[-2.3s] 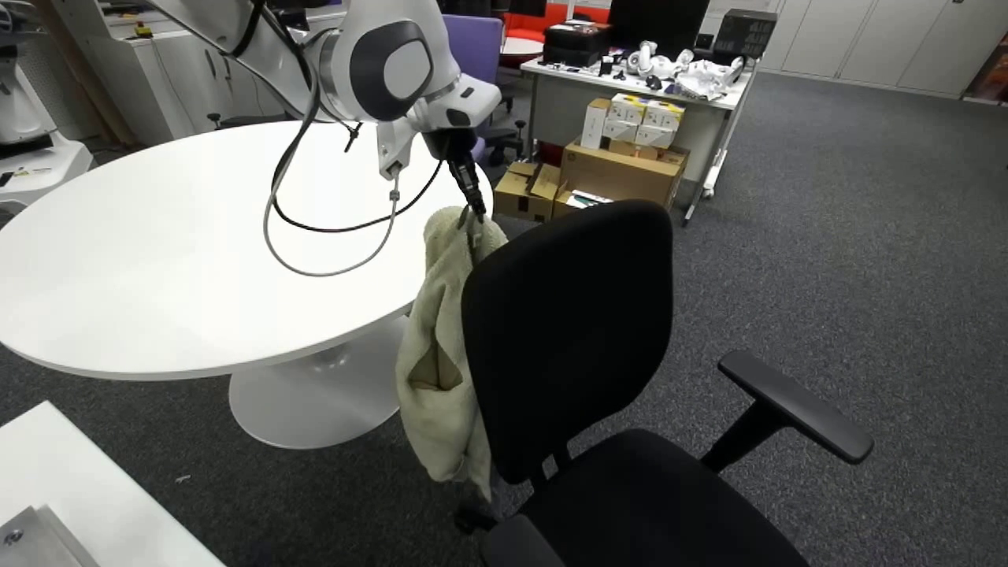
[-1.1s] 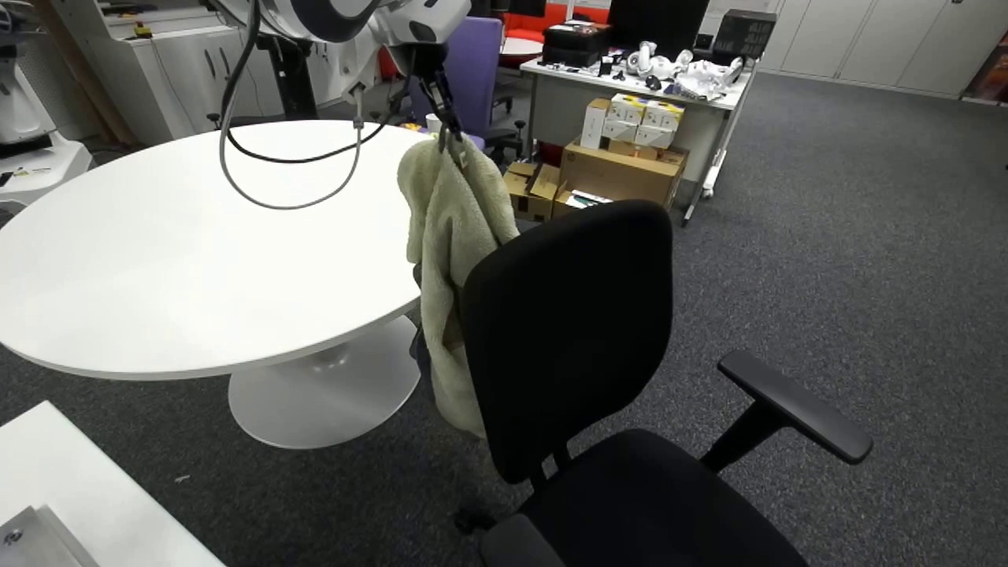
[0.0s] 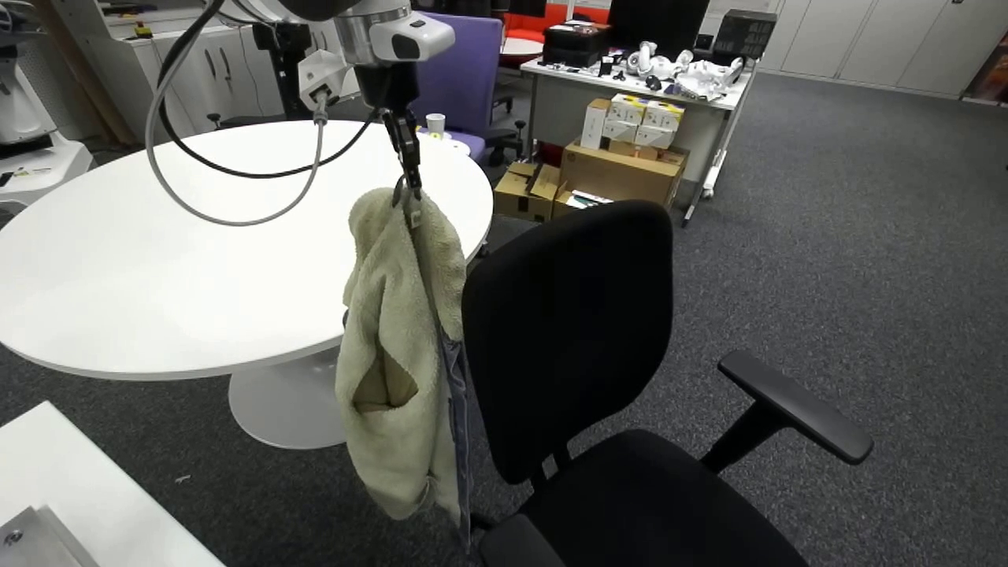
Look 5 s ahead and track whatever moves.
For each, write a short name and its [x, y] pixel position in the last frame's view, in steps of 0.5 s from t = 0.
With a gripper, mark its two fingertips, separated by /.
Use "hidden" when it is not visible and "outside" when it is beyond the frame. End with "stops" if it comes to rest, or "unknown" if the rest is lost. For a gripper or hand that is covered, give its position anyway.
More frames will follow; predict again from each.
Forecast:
fleece-lined denim jacket: [406, 356] [422, 331] [422, 331] [460, 286] [498, 241] [522, 205] [536, 174] [556, 148] [580, 138] [621, 147] [663, 183]
black two-finger robot gripper: [417, 197]/[413, 191] [411, 184]/[406, 178] [411, 184]/[406, 178] [458, 143]/[453, 137] [506, 102]/[500, 97] outside outside outside outside outside [866, 75]/[858, 69]

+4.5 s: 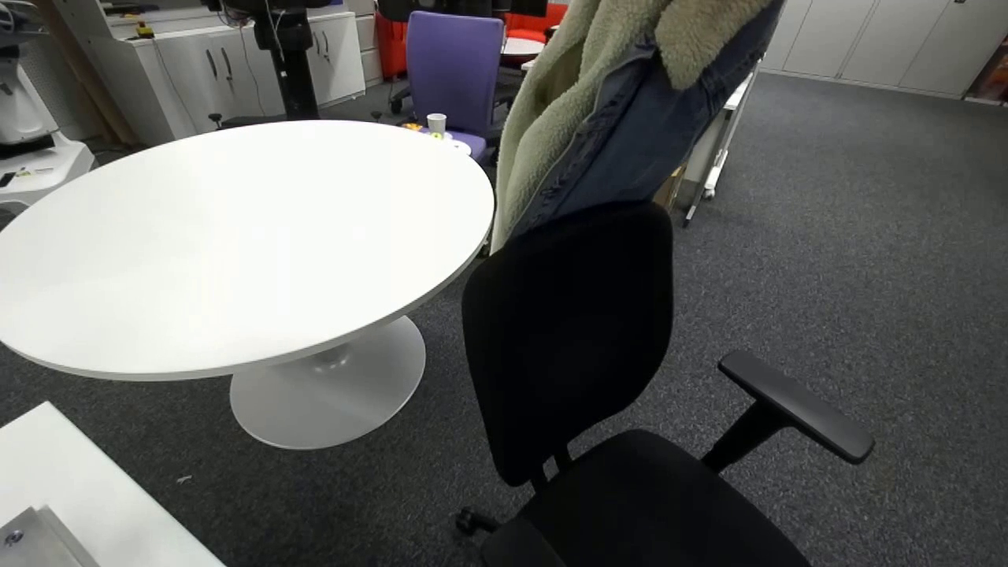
fleece-lined denim jacket: [617, 145] [666, 180] [615, 227] [602, 239] [617, 219] [655, 205] [731, 207] [836, 194] [911, 216] [981, 235] [995, 222]
black office chair: [622, 413] [622, 413] [622, 413] [622, 413] [627, 414] [637, 416] [655, 419] [676, 423] [714, 434] [749, 445] [761, 463]
black two-finger robot gripper: outside [878, 65]/[870, 59] [694, 216]/[690, 209] [647, 255]/[643, 248] [702, 175]/[696, 167] [789, 137]/[782, 129] [880, 145]/[871, 138] [972, 72]/[962, 65] outside outside outside

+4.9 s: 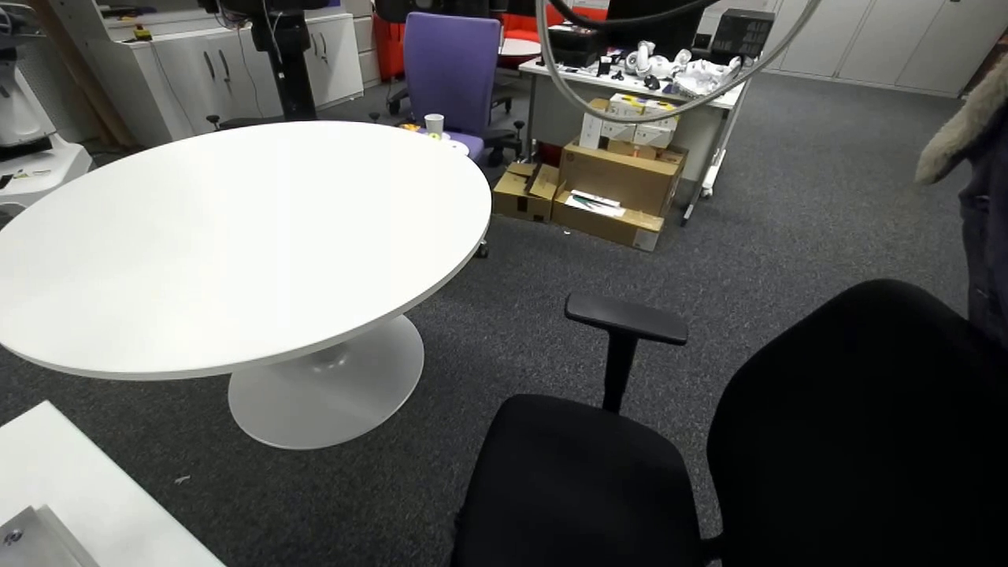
fleece-lined denim jacket: [999, 228] [975, 184] [893, 181] [816, 216] [732, 197] [666, 157] [650, 144] [639, 134] [627, 123] [682, 161] [638, 255]
black office chair: [761, 461] [762, 470] [756, 457] [732, 436] [688, 425] [660, 421] [652, 420] [646, 418] [639, 417] stops
black two-finger robot gripper: outside outside [673, 16]/[666, 11] [610, 87]/[605, 80] [676, 46]/[669, 41] outside outside outside outside outside [795, 235]/[787, 227]

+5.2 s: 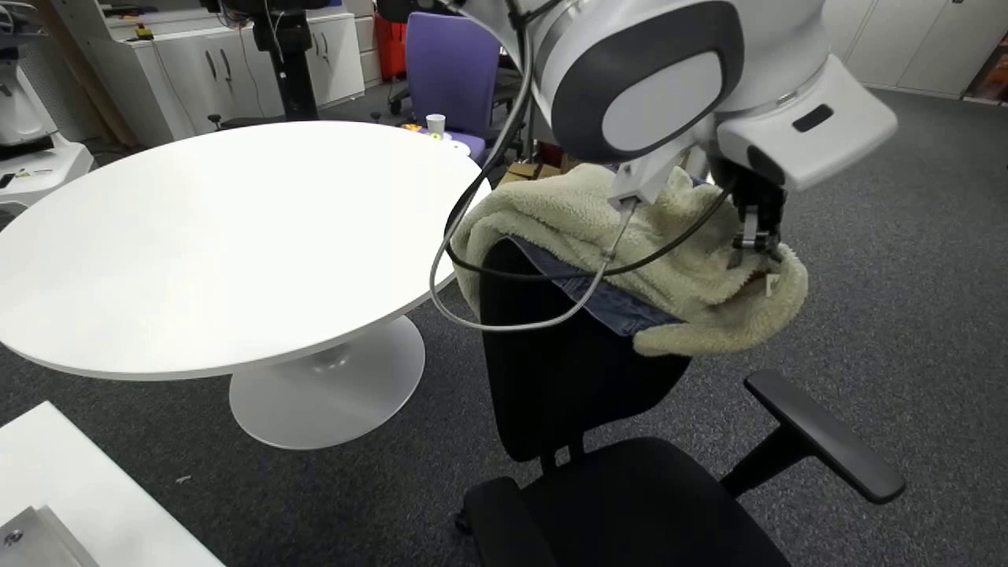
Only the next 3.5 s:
fleece-lined denim jacket: [630, 260] [606, 268] stops
black two-finger robot gripper: [765, 260]/[758, 252] [685, 332]/[679, 323] [665, 372]/[658, 346] outside outside outside outside [329, 137]/[312, 117]

